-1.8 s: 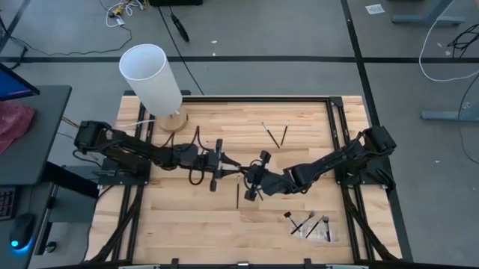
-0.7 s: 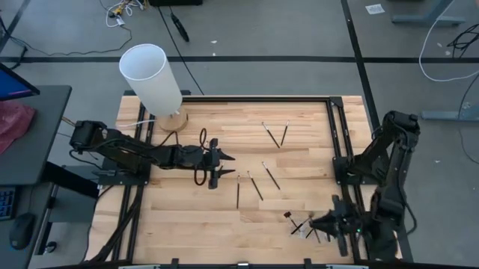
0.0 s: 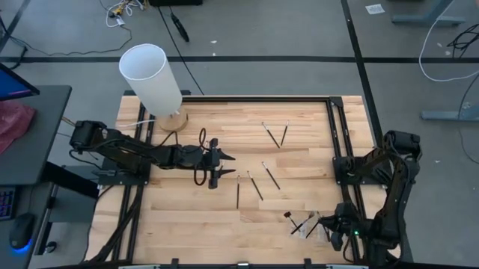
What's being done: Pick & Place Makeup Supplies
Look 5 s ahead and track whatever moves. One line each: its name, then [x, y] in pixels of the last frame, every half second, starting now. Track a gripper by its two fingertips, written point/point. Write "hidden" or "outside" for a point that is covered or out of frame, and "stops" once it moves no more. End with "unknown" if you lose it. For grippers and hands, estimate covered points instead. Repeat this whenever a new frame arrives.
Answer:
robot's left gripper: [236, 159]/[236, 170] [236, 159]/[236, 169] [236, 159]/[236, 169] [236, 159]/[237, 169] [236, 159]/[237, 169] [231, 154]/[233, 164] [231, 151]/[232, 160] [231, 151]/[232, 160] [231, 152]/[233, 162] stops
robot's right gripper: [320, 221]/[320, 221] [321, 224]/[322, 223] [319, 226]/[320, 222] [310, 207]/[312, 202] [278, 174]/[282, 170] [258, 158]/[264, 150] [262, 169]/[267, 160] [267, 175]/[272, 168] [267, 171]/[269, 168] [269, 169]/[269, 169] [263, 169]/[263, 169]

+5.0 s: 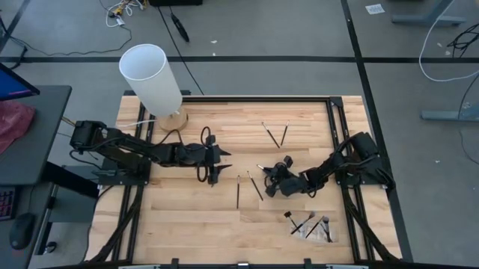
thin black makeup brush: [269, 174] [260, 172] [245, 181] [240, 183] [236, 184] [236, 183] [236, 182] [236, 182] [240, 177] [239, 179] [236, 184]
robot's left gripper: [232, 155]/[232, 165] [229, 159]/[228, 170] [231, 172]/[228, 183] [228, 177]/[225, 187] [225, 183]/[224, 186] [226, 182]/[224, 188] [227, 179]/[226, 184] [226, 182]/[226, 183] [230, 174]/[230, 175] stops
robot's right gripper: [263, 169]/[263, 169] [251, 168]/[252, 168] [234, 180]/[234, 179] [228, 183]/[228, 183] [228, 183]/[228, 183] [228, 183]/[228, 182] [228, 180]/[228, 179] [228, 180]/[228, 179] [229, 171]/[231, 165] [237, 173]/[241, 161] [241, 172]/[244, 163]

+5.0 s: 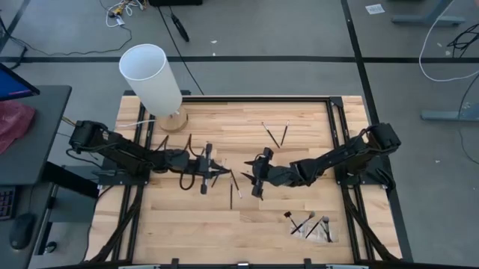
thin black makeup brush: [236, 184] [237, 185] [239, 182] [242, 180] [242, 179] [243, 178] [243, 178] [243, 176] [240, 169] [241, 170] [246, 160]
thin black makeup brush: [255, 185] [255, 185] [255, 185] [256, 185] [259, 184] [263, 182] [267, 181] [273, 179] [280, 177] [286, 176] hidden
robot's left gripper: [230, 171]/[230, 172] [241, 177]/[237, 185] [240, 175]/[235, 182] [242, 179]/[237, 184] [242, 177]/[239, 180] [248, 179]/[245, 185] [247, 176]/[245, 179] [245, 175]/[245, 176] [247, 172]/[246, 173] [247, 172]/[247, 173] [251, 166]/[251, 166]
robot's right gripper: [241, 172]/[244, 163] [254, 189]/[256, 179] [258, 188]/[261, 179] [257, 187]/[260, 177] [257, 187]/[259, 177] [257, 187]/[259, 177] [257, 187]/[259, 178] [258, 194]/[260, 184] [259, 195]/[260, 185] [259, 195]/[261, 185] [265, 182]/[270, 175]

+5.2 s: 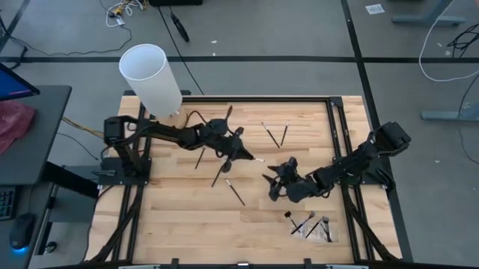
thin black makeup brush: [248, 156] [249, 149] [249, 149] [250, 150] [250, 149] [250, 149] [255, 151] [266, 169] [287, 210] [313, 234] [318, 228]
robot's left gripper: [253, 158]/[253, 158] [255, 149]/[254, 149] [255, 149]/[255, 150] [255, 149]/[255, 150] [255, 150]/[255, 151] [255, 152]/[254, 155] [249, 140]/[246, 153] [232, 135]/[232, 147] [236, 146]/[235, 158] [240, 153]/[240, 165] [245, 156]/[245, 167]
robot's right gripper: [262, 175]/[267, 167] [259, 159]/[265, 152] [258, 158]/[263, 150] [259, 152]/[263, 146] [259, 149]/[259, 149] [258, 150]/[258, 150] [262, 149]/[262, 149] [269, 167]/[269, 167] [291, 208]/[291, 208] [317, 226]/[317, 226] [318, 224]/[318, 224]

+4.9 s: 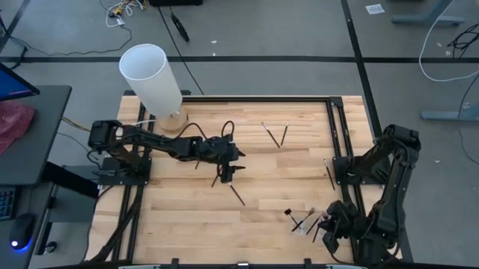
thin black makeup brush: [317, 229] [322, 221] [318, 220] [316, 221] stops
robot's left gripper: [245, 156]/[245, 168] [245, 156]/[245, 168] [245, 156]/[245, 168] [245, 156]/[245, 168] [245, 156]/[245, 168] [242, 153]/[242, 164] [216, 140]/[219, 151] [190, 152]/[196, 159] [192, 151]/[199, 157] [192, 146]/[199, 151] [197, 148]/[204, 154]
robot's right gripper: [318, 224]/[318, 224] [320, 213]/[320, 213] [317, 214]/[317, 214] [316, 216]/[316, 215] [314, 213]/[318, 210] [304, 204]/[306, 199] [270, 191]/[273, 185] [240, 164]/[244, 158] [220, 169]/[222, 163] stops

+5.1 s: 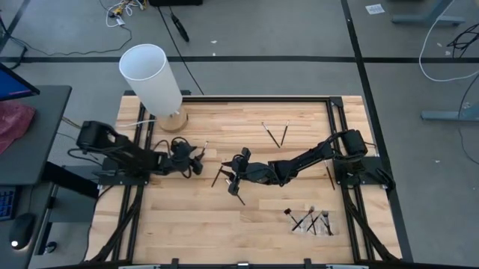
thin black makeup brush: [201, 155] [201, 155] [201, 155] [201, 156] [204, 161] [207, 162] [210, 161] [209, 163] stops
robot's left gripper: [198, 148]/[205, 154] [202, 147]/[207, 152] [203, 153]/[205, 155] [205, 156]/[205, 156] [212, 164]/[212, 164] [215, 162]/[215, 163] [219, 160]/[219, 161] [218, 163]/[218, 164] stops
robot's right gripper: [219, 169]/[222, 164] [219, 169]/[222, 164] [220, 170]/[222, 164] [221, 172]/[224, 166] [229, 173]/[231, 167] [230, 172]/[232, 167] [233, 165]/[234, 160] [221, 168]/[223, 157] [221, 169]/[221, 162] [218, 167]/[218, 164] [218, 167]/[218, 166]

